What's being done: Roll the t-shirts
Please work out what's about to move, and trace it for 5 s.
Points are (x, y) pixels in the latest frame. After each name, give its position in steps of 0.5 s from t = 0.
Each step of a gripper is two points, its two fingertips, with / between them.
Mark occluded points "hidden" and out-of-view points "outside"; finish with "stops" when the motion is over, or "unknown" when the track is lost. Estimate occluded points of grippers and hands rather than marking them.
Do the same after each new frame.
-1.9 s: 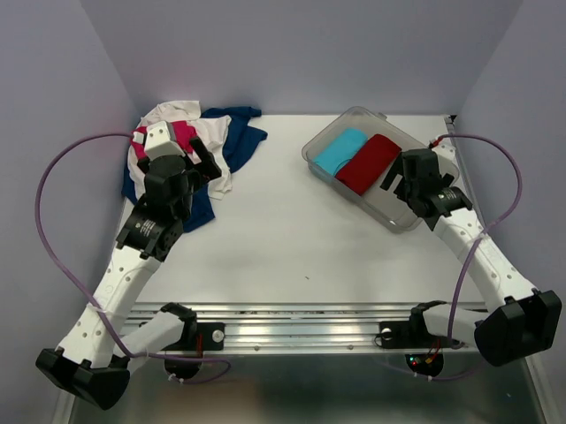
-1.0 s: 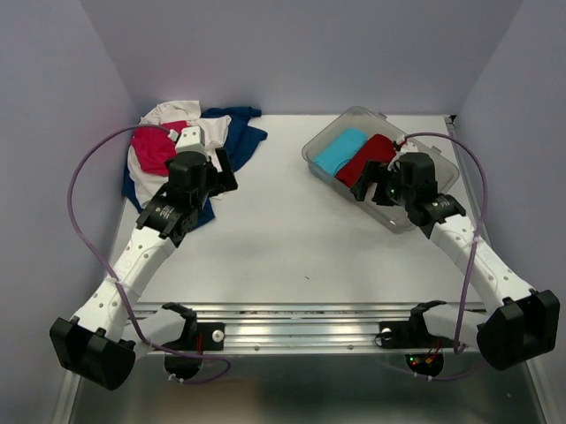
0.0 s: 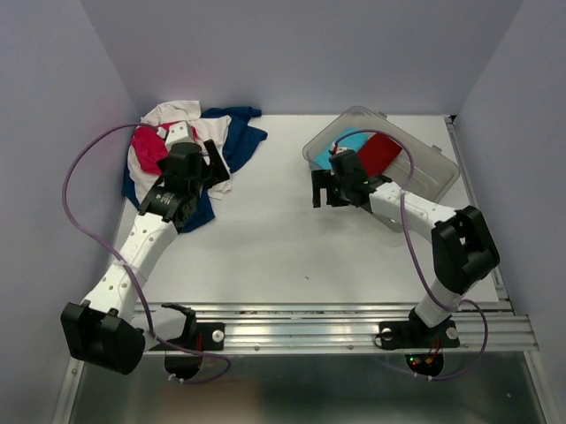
pink t-shirt: (162, 147) (166, 148) (169, 148) (170, 147) (176, 142) (182, 137) (201, 149) (273, 223) (306, 237) (333, 248) (333, 248)
clear plastic bin: (380, 169) (388, 157) (394, 147) stops
robot's left gripper: (191, 176)/(220, 166) (165, 160)/(190, 147) (156, 162)/(180, 148) (158, 160)/(181, 147) (156, 156)/(173, 146) (165, 145)/(165, 145) (209, 94)/(209, 94) (303, 193)/(303, 193) (357, 210)/(357, 210) (310, 186)/(333, 185) (209, 179)/(235, 169)
robot's right gripper: (316, 199)/(343, 197) (327, 188)/(354, 188) (337, 176)/(363, 178) (328, 174)/(354, 175) (326, 170)/(352, 171) (329, 171)/(355, 173) (342, 162)/(370, 166) (366, 159)/(396, 166) (385, 163)/(416, 175) (392, 167)/(422, 180) (383, 171)/(413, 182)

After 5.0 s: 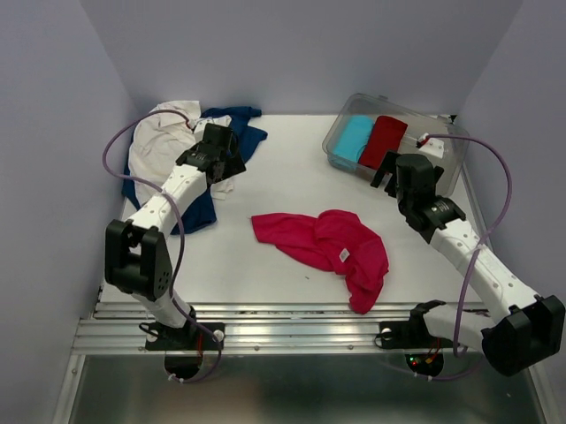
pink t-shirt: (333, 248) (333, 248) (333, 248) (333, 248) (333, 248) (333, 248) (333, 248) (329, 243) (304, 201) (276, 162) (286, 208)
white t-shirt: (177, 151) (177, 151) (164, 136) (160, 134) stops
navy blue t-shirt: (200, 165) (200, 164) (198, 144) (195, 138) stops
robot's left gripper: (209, 179)/(235, 169) (200, 191)/(217, 186) (186, 129)/(186, 129) (161, 103)/(182, 94) (175, 107)/(200, 99) (253, 185)/(280, 186) (251, 223)/(277, 219) (267, 228)/(267, 228) (239, 148)/(239, 148) (187, 151)/(187, 151) (215, 223)/(215, 223)
robot's right gripper: (383, 171)/(413, 182) (378, 172)/(407, 182) (374, 171)/(404, 180) (369, 174)/(398, 183) (364, 174)/(393, 183) (348, 218)/(376, 223) (344, 226)/(371, 230) (351, 236)/(362, 238) (336, 171)/(336, 171) (357, 163)/(359, 163) (352, 222)/(371, 224)

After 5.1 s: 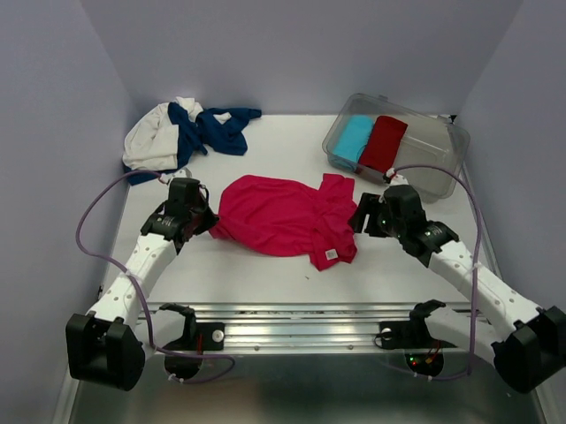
pink t-shirt: (288, 217) (288, 217) (286, 214) (272, 192) (265, 189) (261, 215) (253, 222) (253, 222) (253, 222) (257, 218) (263, 213)
robot's left gripper: (215, 219)/(215, 219) (214, 218)/(214, 218) (211, 213)/(211, 213) (167, 146)/(167, 146) (120, 112)/(120, 112) (149, 134)/(149, 134) (178, 170)/(198, 159) (174, 220)/(192, 209) (187, 234)/(204, 222) (192, 241)/(207, 229) (202, 216)/(217, 206)
robot's right gripper: (348, 222)/(366, 224) (320, 262)/(340, 259) (324, 253)/(324, 253) (365, 162)/(365, 162) (395, 144)/(395, 144) (361, 151)/(361, 151) (326, 178)/(347, 173) (323, 223)/(342, 219) (320, 218)/(336, 216) (314, 208)/(331, 206) (324, 196)/(336, 196)

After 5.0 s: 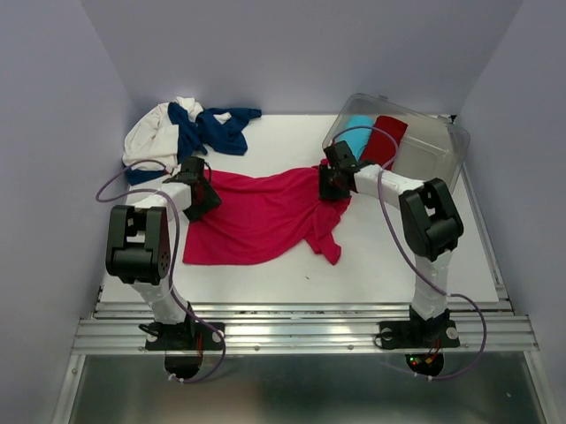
pink t-shirt: (263, 213) (272, 208) (268, 208) (268, 208) (270, 207) (272, 204) stops
robot's left gripper: (201, 217)/(216, 207) (199, 189)/(217, 180) (187, 242)/(205, 230) (193, 254)/(207, 242) (200, 242)/(200, 242) (196, 225)/(196, 225) (194, 224)/(194, 224) (195, 224)/(195, 224) (190, 223)/(190, 223) stops
robot's right gripper: (323, 197)/(335, 197) (329, 186)/(345, 187) (325, 190)/(346, 192) (327, 196)/(348, 198) (322, 237)/(343, 235) (329, 244)/(340, 243) (327, 241)/(343, 240) (329, 231)/(329, 231) (340, 226)/(343, 226) (334, 234)/(347, 236) (335, 234)/(335, 234)

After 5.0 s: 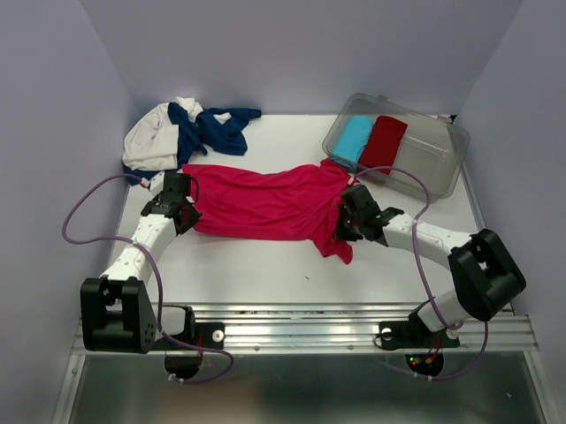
pink t-shirt: (274, 203) (279, 201) (279, 202) (278, 203) (278, 203) (280, 212) (280, 214) (280, 214) (279, 213) (277, 208) (274, 189)
robot's left gripper: (190, 222)/(190, 222) (183, 222)/(183, 222) (183, 222)/(183, 222) (183, 222)/(183, 222) (184, 221)/(184, 221) (184, 222)/(184, 222) (183, 222)/(183, 222) (184, 222)/(184, 222) (184, 221)/(184, 221) (184, 220)/(184, 220) (179, 188)/(179, 188)
robot's right gripper: (335, 234)/(335, 234) (365, 219)/(366, 219) (365, 218)/(378, 221) (330, 245)/(342, 245) (334, 240)/(334, 240) (325, 271)/(337, 272) (333, 266)/(358, 276) (345, 264)/(367, 278) (334, 249)/(351, 261) (336, 248)/(337, 248) (356, 170)/(356, 170)

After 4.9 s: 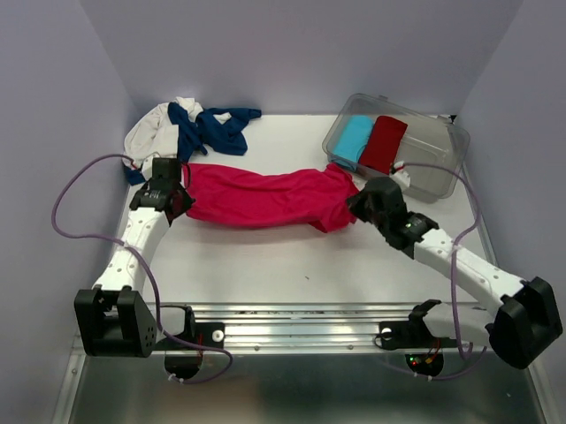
pink t-shirt: (272, 198) (279, 154) (285, 169) (292, 184) (285, 186) (270, 179) (253, 181) (237, 191) (241, 218) (258, 234) (262, 236)
robot's left gripper: (182, 206)/(182, 206) (143, 117)/(143, 117) (91, 99)/(91, 99) (94, 122)/(94, 122) (144, 119)/(144, 119) (145, 101)/(145, 101) (109, 73)/(109, 73) (36, 89)/(36, 89) (91, 101)/(91, 101) (181, 144)/(181, 144) (188, 142)/(188, 142)
robot's right gripper: (348, 198)/(348, 198) (385, 100)/(385, 100) (431, 70)/(431, 70) (472, 85)/(472, 85) (371, 147)/(371, 147) (373, 161)/(373, 161) (404, 134)/(404, 134) (466, 133)/(466, 133) (421, 148)/(421, 148) (358, 192)/(358, 192) (353, 187)/(353, 187)

